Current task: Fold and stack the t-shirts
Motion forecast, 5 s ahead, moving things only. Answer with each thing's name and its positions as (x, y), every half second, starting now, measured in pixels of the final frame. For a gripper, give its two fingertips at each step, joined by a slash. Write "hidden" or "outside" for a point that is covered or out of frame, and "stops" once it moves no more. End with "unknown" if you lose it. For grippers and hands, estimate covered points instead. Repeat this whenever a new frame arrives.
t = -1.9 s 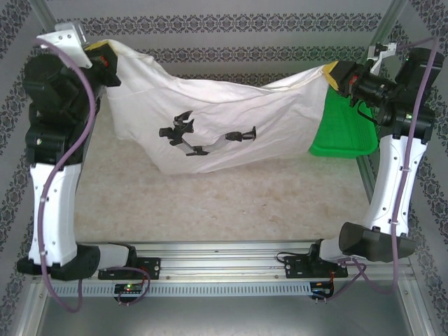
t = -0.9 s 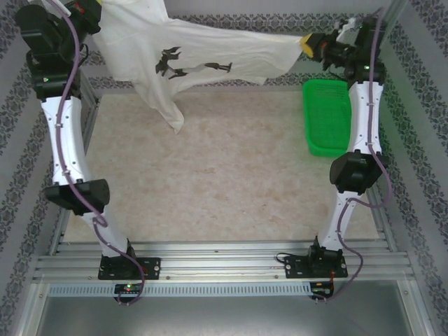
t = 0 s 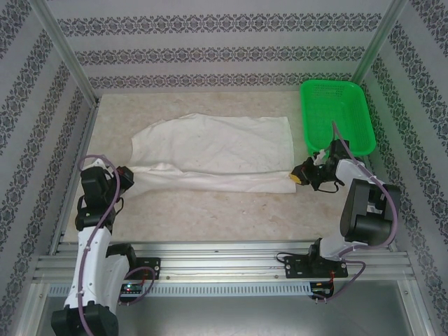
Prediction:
robot's left gripper: (128, 169)/(128, 169) (130, 183)/(130, 183) (133, 184)/(133, 184) (132, 174)/(132, 174) (129, 154)/(129, 154) (129, 154)/(130, 154) (129, 154)/(130, 154) (129, 154)/(130, 154) (130, 155)/(130, 155) (128, 157)/(128, 156) (128, 160)/(128, 160)
robot's right gripper: (290, 175)/(290, 176) (290, 182)/(292, 186) (288, 177)/(294, 183) (274, 181)/(279, 186) (269, 184)/(275, 189) (266, 188)/(269, 190) (266, 189)/(269, 191) (266, 184)/(270, 187) (273, 182)/(273, 182) (280, 173)/(280, 173) (284, 176)/(284, 176)

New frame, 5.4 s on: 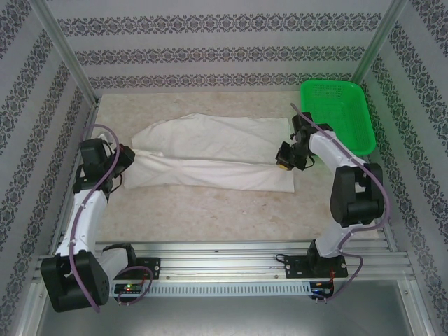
robot's left gripper: (130, 151)/(130, 151) (135, 142)/(136, 142) (146, 137)/(146, 137) (149, 129)/(149, 129) (149, 128)/(152, 128) (124, 132)/(144, 123) (124, 171)/(139, 161) (128, 173)/(138, 167) (121, 181)/(122, 180) (121, 179)/(132, 169) (130, 175)/(135, 170)
robot's right gripper: (281, 166)/(281, 166) (282, 164)/(282, 164) (284, 167)/(284, 167) (284, 165)/(285, 165) (283, 163)/(283, 163) (281, 160)/(297, 165) (282, 186)/(297, 192) (283, 190)/(298, 197) (288, 191)/(301, 197) (284, 184)/(297, 191) (284, 184)/(297, 191)

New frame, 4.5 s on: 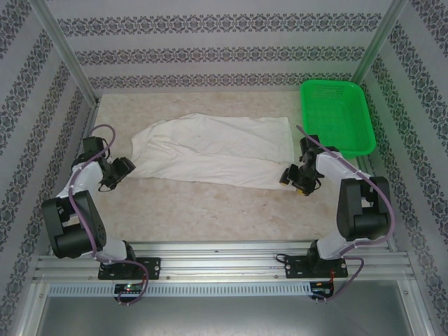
white printed t-shirt: (214, 150) (214, 150) (213, 152) (212, 160) (212, 167) (212, 172) stops
robot's left gripper: (120, 180)/(131, 170) (130, 176)/(136, 169) (128, 171)/(128, 171) (125, 179)/(126, 179) (122, 199)/(122, 199) (114, 207)/(123, 196) (111, 136)/(127, 126) (157, 129)/(171, 125) (167, 139)/(180, 136) (171, 140)/(176, 139) (181, 136)/(181, 136)
robot's right gripper: (284, 184)/(297, 191) (284, 184)/(297, 191) (285, 184)/(295, 191) (292, 188)/(292, 188) (296, 197)/(296, 197) (295, 203)/(305, 208) (288, 163)/(306, 171) (272, 137)/(290, 144) (275, 136)/(290, 143) (270, 135)/(284, 142) (270, 143)/(283, 150)

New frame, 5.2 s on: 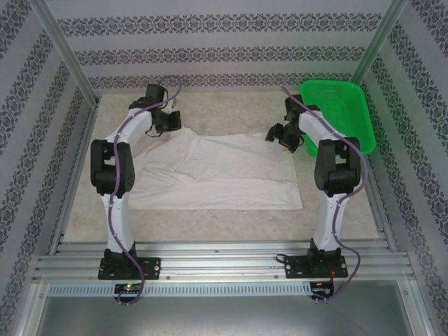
robot's left gripper: (178, 127)/(178, 127) (182, 145)/(182, 145) (184, 158)/(196, 157) (177, 146)/(189, 143) (174, 165)/(186, 159) (174, 162)/(184, 156) (180, 161)/(186, 156) (183, 155)/(183, 155) (181, 140)/(181, 140) (180, 129)/(180, 129) (190, 175)/(192, 174)
robot's right gripper: (270, 142)/(283, 149) (270, 142)/(283, 149) (270, 142)/(283, 149) (270, 142)/(283, 150) (270, 143)/(283, 150) (269, 143)/(283, 151) (271, 145)/(285, 152) (274, 133)/(288, 141) (275, 124)/(290, 130) (276, 126)/(291, 131) (277, 136)/(291, 141)

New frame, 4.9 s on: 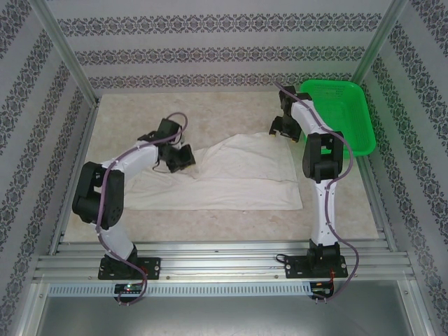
robot's left gripper: (192, 163)/(193, 163) (188, 161)/(198, 153) (179, 159)/(190, 153) (178, 159)/(188, 154) (179, 157)/(188, 153) (181, 157)/(187, 154) (185, 152)/(186, 151) (186, 146)/(186, 146) (182, 138)/(182, 137) (181, 137)/(182, 137) (178, 136)/(178, 136)
robot's right gripper: (276, 136)/(291, 140) (278, 133)/(292, 138) (276, 133)/(291, 138) (275, 135)/(291, 141) (276, 135)/(291, 141) (276, 136)/(291, 142) (277, 136)/(292, 142) (277, 128)/(292, 134) (273, 129)/(288, 133) stops

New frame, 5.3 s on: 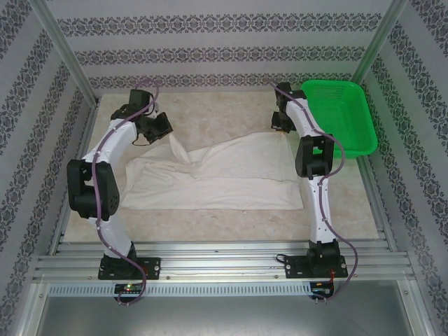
white printed t-shirt: (214, 174) (213, 169) stops
robot's left gripper: (170, 131)/(170, 131) (146, 116)/(146, 116) (141, 103)/(141, 103) (140, 101)/(140, 101) (141, 101)/(141, 101) (143, 102)/(143, 102) (147, 107)/(151, 100) (140, 117)/(147, 109) (151, 162)/(159, 159) stops
robot's right gripper: (284, 131)/(285, 131) (285, 124)/(286, 124) (287, 123)/(289, 123) (287, 122)/(289, 122) (287, 123)/(289, 124) (287, 122)/(289, 122) (285, 119)/(287, 120) (284, 120)/(286, 120) stops

